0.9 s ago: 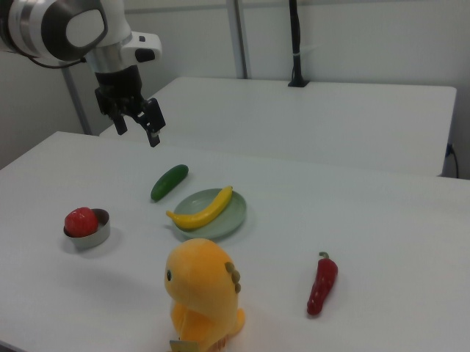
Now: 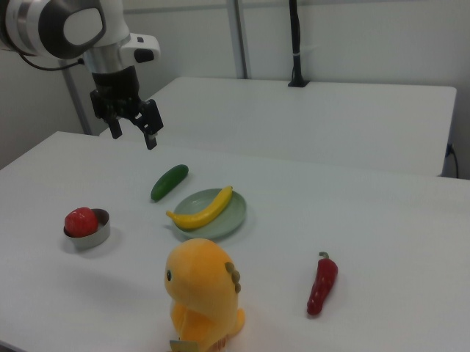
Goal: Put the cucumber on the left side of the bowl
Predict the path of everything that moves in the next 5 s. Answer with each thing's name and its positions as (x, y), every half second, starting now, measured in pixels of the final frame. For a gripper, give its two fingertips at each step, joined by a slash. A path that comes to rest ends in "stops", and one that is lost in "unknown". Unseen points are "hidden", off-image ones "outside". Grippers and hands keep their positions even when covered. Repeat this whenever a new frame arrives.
green cucumber: (170, 182) (170, 182) (170, 182) (170, 182) (170, 182) (170, 182) (170, 182) (170, 182) (170, 182) (170, 180) (168, 172)
gripper: (152, 147)/(120, 137) (153, 149)/(121, 139) (154, 151)/(123, 142) (175, 153)/(145, 144) (179, 163)/(152, 155) (182, 165)/(156, 157) (178, 173)/(154, 165) (184, 177)/(160, 170) (186, 184)/(162, 177) (186, 188)/(165, 183) (182, 187)/(170, 184)

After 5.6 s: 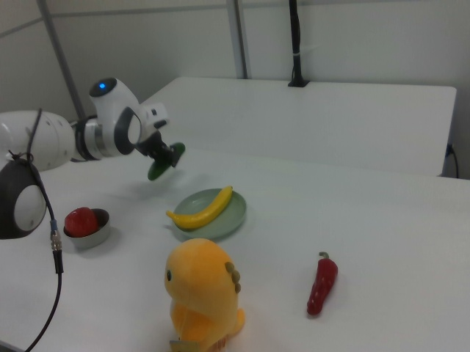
green cucumber: (166, 161) (113, 158) (60, 155) (55, 182) (51, 209) (52, 217) (55, 223) stops
gripper: (176, 165)/(163, 162) (120, 144)/(106, 141) (71, 162)/(59, 156) (53, 198)/(41, 192) (58, 217)/(46, 211) (65, 223)/(50, 215) (65, 206)/(44, 197) (68, 177)/(44, 172) (99, 162)/(74, 162) (135, 155)/(108, 150) (147, 146)/(117, 138)

